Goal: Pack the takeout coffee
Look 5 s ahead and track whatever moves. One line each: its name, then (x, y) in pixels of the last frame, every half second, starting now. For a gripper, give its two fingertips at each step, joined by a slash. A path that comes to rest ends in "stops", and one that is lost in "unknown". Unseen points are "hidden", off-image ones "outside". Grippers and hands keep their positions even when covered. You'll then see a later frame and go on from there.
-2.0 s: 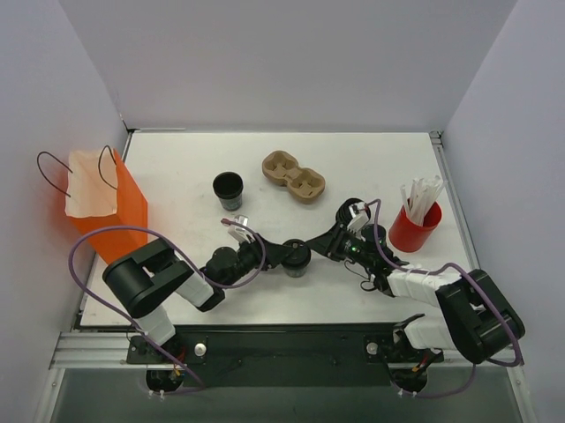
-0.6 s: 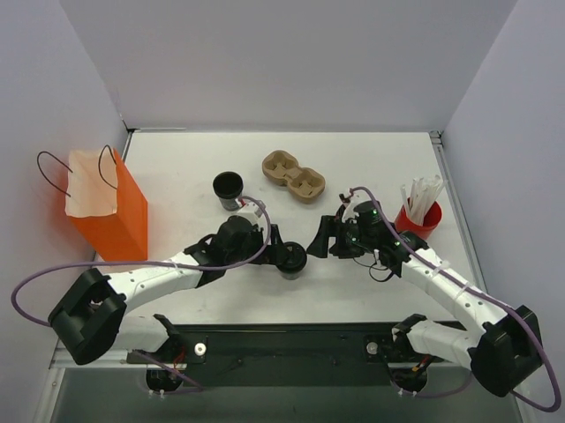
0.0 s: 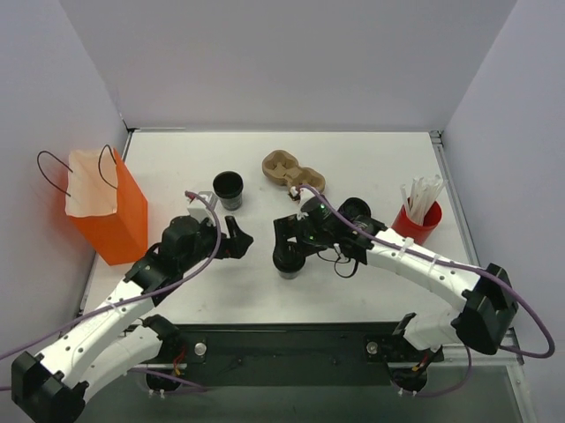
dark coffee cup with lid: (288, 261) (288, 261) (291, 255) (313, 214) (347, 162) (344, 170) (340, 175) (335, 172) (327, 160) (324, 147) (332, 138)
robot's left gripper: (227, 236)/(253, 238) (204, 244)/(231, 244) (198, 246)/(226, 246) (196, 248)/(225, 247) (197, 250)/(225, 249) stops
robot's right gripper: (277, 253)/(304, 243) (274, 260)/(302, 247) (277, 256)/(301, 246) (304, 203)/(329, 200) (338, 151)/(362, 155) (336, 161)/(359, 165) (334, 159)/(359, 163) (334, 160)/(359, 164) (340, 158)/(359, 162) (324, 144)/(346, 149) (316, 131)/(340, 135)

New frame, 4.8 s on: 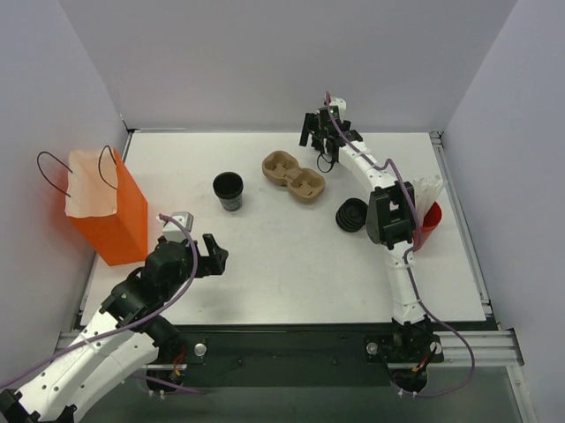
dark coffee cup with lid: (327, 140) (339, 135) (346, 135) (344, 132) (348, 130) (353, 130) (359, 139) (357, 139) (342, 171) (347, 172) (352, 169)
robot's left gripper: (198, 252)/(227, 251) (199, 250)/(228, 249) (200, 247)/(230, 247) (200, 245)/(230, 245) (202, 245)/(232, 244) (203, 241)/(233, 240) stops
robot's right gripper: (306, 139)/(330, 143) (331, 127)/(356, 130) (330, 136)/(353, 140) (334, 128)/(354, 137) (329, 123)/(344, 130) (338, 132)/(344, 135) (346, 145)/(347, 145) (345, 104)/(367, 109) (344, 133)/(362, 139) (339, 136)/(356, 142) (343, 143)/(362, 148)

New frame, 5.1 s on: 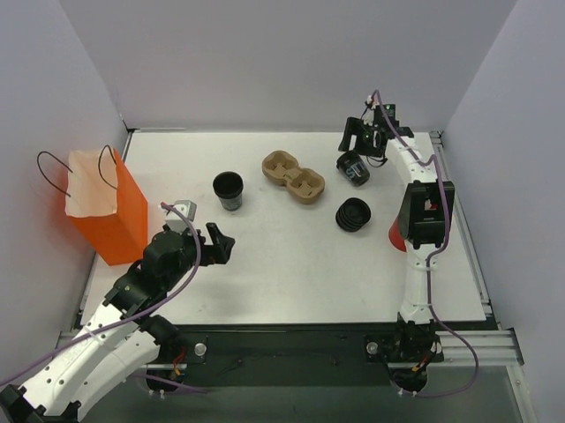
dark coffee cup with lid: (353, 168) (354, 176) (354, 178) (351, 176) (333, 168) (278, 187) (269, 197) (268, 198) (270, 197) (263, 198) (241, 196)
robot's left gripper: (205, 238)/(234, 239) (205, 239)/(233, 239) (206, 239)/(234, 240) (209, 238)/(237, 239) (230, 192)/(255, 194) (226, 181)/(244, 179) (229, 186)/(244, 181) (240, 181)/(251, 179) (248, 183)/(257, 181) (253, 183)/(253, 183) (225, 175)/(225, 175)
robot's right gripper: (341, 148)/(360, 152) (340, 166)/(360, 163) (338, 174)/(357, 168) (335, 171)/(351, 165) (325, 159)/(338, 153) (273, 185)/(275, 180) (269, 192)/(269, 186) (269, 195)/(269, 188) (269, 193)/(268, 185) (268, 194)/(268, 183) (279, 198)/(290, 184)

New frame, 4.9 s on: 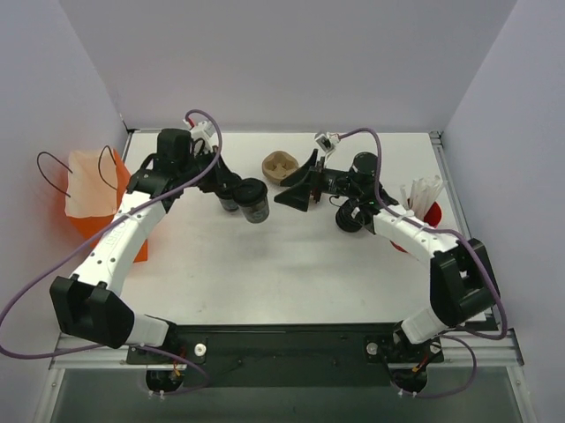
dark coffee cup with lid: (252, 200) (195, 180) (183, 183) (189, 195) (195, 206) (197, 210) (197, 210) (198, 219) (199, 242) stops
robot's left gripper: (239, 182)/(239, 182) (174, 160)/(174, 160) (171, 172)/(171, 172) (177, 175)/(178, 175) (165, 179)/(182, 172) (163, 174)/(182, 165) (179, 191)/(196, 181) (175, 200)/(191, 191) (174, 227)/(190, 219) (169, 226)/(185, 218) (169, 241)/(185, 233)
robot's right gripper: (276, 197)/(281, 182) (297, 208)/(322, 203) (320, 209)/(351, 207) (332, 206)/(363, 207) (337, 206)/(368, 206) (329, 215)/(359, 214) (286, 221)/(313, 218) (225, 216)/(252, 214) (214, 216)/(240, 219) (209, 246)/(236, 252) (189, 235)/(214, 241)

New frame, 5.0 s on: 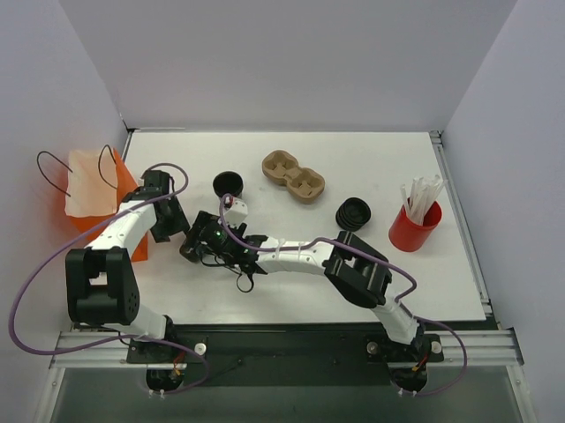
dark coffee cup with lid: (197, 243) (200, 244) (203, 245) (215, 245) (234, 246) (246, 246) (248, 245) (248, 249) stops
robot's left gripper: (169, 241)/(185, 233) (167, 247)/(183, 239) (170, 256)/(186, 248) (166, 211)/(182, 202) (196, 216)/(209, 211) (218, 233)/(229, 230) (223, 216)/(231, 217) (235, 210)/(241, 221) (235, 210)/(238, 225) (236, 216)/(238, 232) (240, 221)/(240, 233)
robot's right gripper: (189, 235)/(214, 241) (190, 238)/(215, 245) (193, 237)/(214, 242) (219, 241)/(235, 234) (239, 258)/(249, 239) (239, 252)/(249, 232) (241, 259)/(250, 237) (245, 260)/(251, 237) (247, 264)/(251, 241) stops

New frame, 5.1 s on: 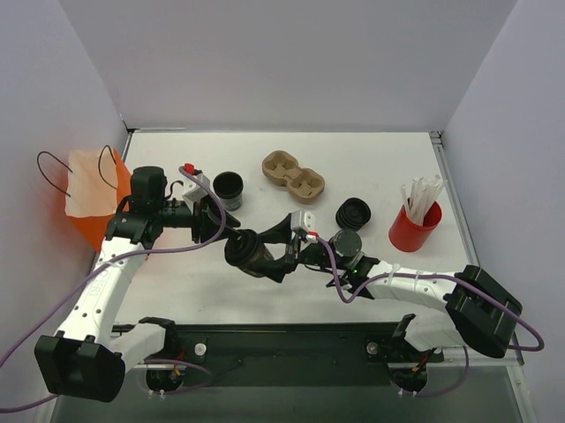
dark coffee cup with lid: (248, 253) (246, 248) (218, 219) (187, 189) (187, 196) stops
robot's left gripper: (241, 224)/(241, 233) (241, 231)/(241, 231) (197, 197)/(197, 197) (170, 184)/(170, 184) (174, 187)/(176, 187) (168, 181)/(181, 179) (117, 144)/(140, 140) (100, 163)/(125, 159) (90, 146)/(120, 141) (108, 187)/(135, 182) (121, 194)/(121, 194)
robot's right gripper: (248, 264)/(251, 242) (249, 269)/(254, 237) (269, 256)/(282, 224) (283, 239)/(306, 218) (283, 237)/(307, 218) (284, 235)/(309, 216) (284, 238)/(309, 218) (285, 238)/(310, 218) (282, 242)/(306, 221) (284, 251)/(304, 229) (283, 242)/(305, 221)

